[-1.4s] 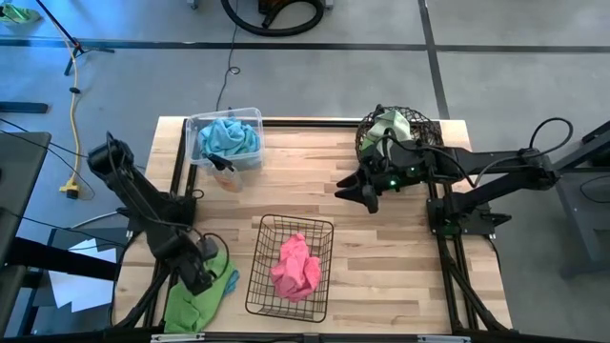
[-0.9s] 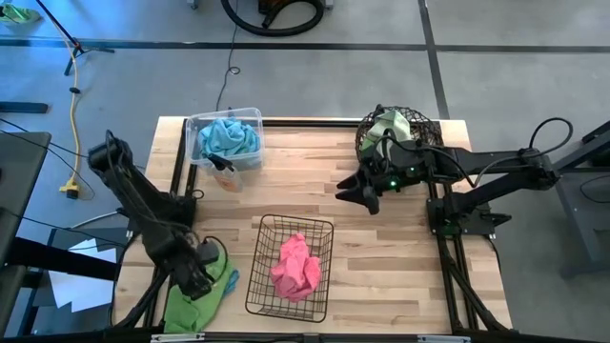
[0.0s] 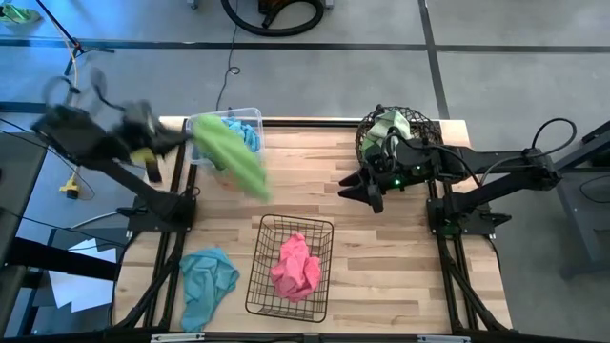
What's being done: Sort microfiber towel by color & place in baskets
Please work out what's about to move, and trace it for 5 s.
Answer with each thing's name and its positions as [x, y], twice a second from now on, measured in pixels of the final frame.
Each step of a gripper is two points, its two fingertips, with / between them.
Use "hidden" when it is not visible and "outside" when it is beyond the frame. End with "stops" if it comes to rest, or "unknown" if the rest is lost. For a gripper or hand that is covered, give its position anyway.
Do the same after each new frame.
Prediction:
green microfiber towel: [230, 155] [254, 149] [279, 143] [304, 136] [321, 148] [320, 141] [324, 149] [338, 136] [394, 116] [393, 130] [393, 144]
robot's left gripper: [198, 140]/[198, 140] [171, 91]/[171, 91] [245, 112]/[245, 112] [309, 107]/[309, 107] [312, 105]/[312, 105] [327, 109]/[327, 109] [334, 114]/[334, 114] [319, 103]/[321, 106] [290, 119]/[297, 128] [288, 139]/[292, 147] [245, 100]/[248, 109]
robot's right gripper: [339, 194]/[340, 185] [338, 190]/[339, 181] [335, 180]/[334, 169] [334, 170]/[334, 153] [332, 156]/[338, 132] [323, 139]/[337, 114] [317, 141]/[328, 114] [328, 128]/[329, 127] [386, 105]/[386, 105] [396, 102]/[396, 102] [390, 141]/[390, 141]

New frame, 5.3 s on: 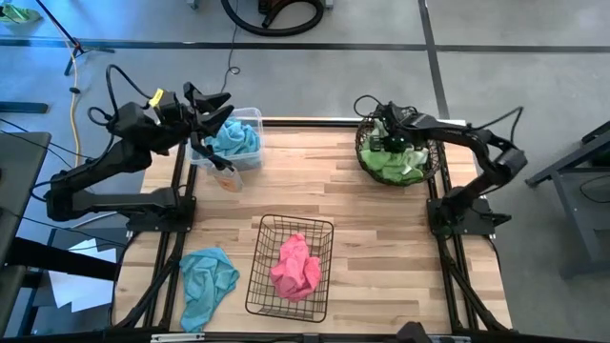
blue microfiber towel: [206, 285] [206, 285] [206, 285] [206, 285] [206, 285] [206, 285] [206, 285] [206, 285] [206, 285] [208, 284] [224, 239]
robot's left gripper: [231, 95]/[233, 106] [232, 98]/[234, 108] [233, 98]/[235, 108] [248, 121]/[248, 130] [258, 164]/[256, 172] [223, 263]/[217, 271] [194, 298]/[188, 311] [207, 280]/[201, 301] [206, 275]/[203, 294] [209, 282]/[209, 284] [215, 261]/[215, 261]
robot's right gripper: [388, 151]/[388, 151] [388, 145]/[398, 144] [383, 117]/[400, 112] [344, 130]/[352, 121] [313, 195]/[308, 176] [311, 219]/[311, 200] [314, 224]/[317, 206] [316, 228]/[319, 210] [317, 231]/[321, 213] [318, 233]/[321, 214] [319, 238]/[321, 218]

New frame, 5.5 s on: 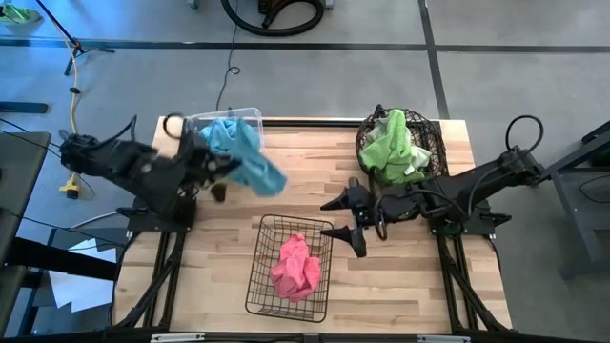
blue microfiber towel: [248, 164] [235, 106] [224, 126] [227, 134] [227, 137] stops
robot's left gripper: [241, 160]/[241, 160] [226, 102]/[226, 102] [222, 121]/[222, 121] [220, 135]/[220, 135] [233, 137]/[233, 137] [229, 151]/[229, 151] [231, 152]/[232, 152] [225, 146]/[234, 145] [222, 140]/[234, 137] [218, 131]/[229, 126] [242, 95]/[248, 95]
robot's right gripper: [321, 233]/[321, 210] [320, 197]/[324, 177] [318, 175]/[325, 157] [322, 164]/[330, 148] [323, 167]/[330, 151] [323, 167]/[330, 152] [323, 166]/[330, 153] [323, 166]/[330, 152] [323, 168]/[329, 154] [322, 167]/[328, 153] [324, 145]/[330, 130]

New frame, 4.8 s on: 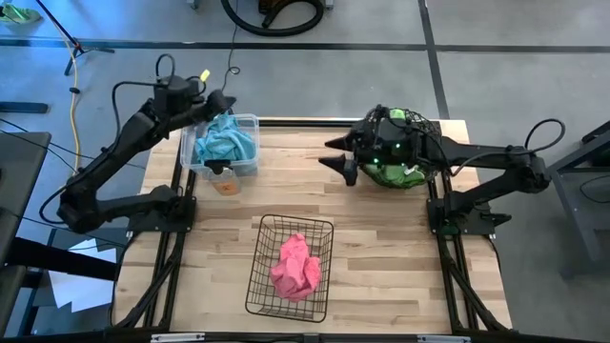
robot's left gripper: [226, 106]/[234, 101] [264, 112]/[266, 123] [270, 166]/[266, 177] [240, 173]/[240, 173] [233, 175]/[233, 175] [232, 187]/[232, 187] [244, 191]/[244, 191] [249, 198]/[249, 198] stops
robot's right gripper: [319, 161]/[325, 146] [346, 126]/[352, 112] [369, 122]/[373, 108] [368, 128]/[368, 127] [366, 148]/[366, 148] [368, 178]/[368, 178] [381, 199]/[381, 199] [385, 209]/[385, 209] [399, 208]/[399, 208] [397, 216]/[397, 216] [386, 213]/[386, 213]

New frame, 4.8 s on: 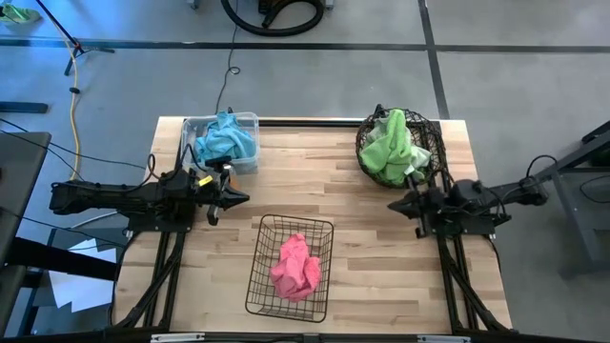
robot's left gripper: [249, 199]/[249, 199] [249, 199]/[249, 199] [249, 199]/[249, 199] [245, 197]/[245, 197] [232, 195]/[232, 195] [240, 199]/[240, 199] stops

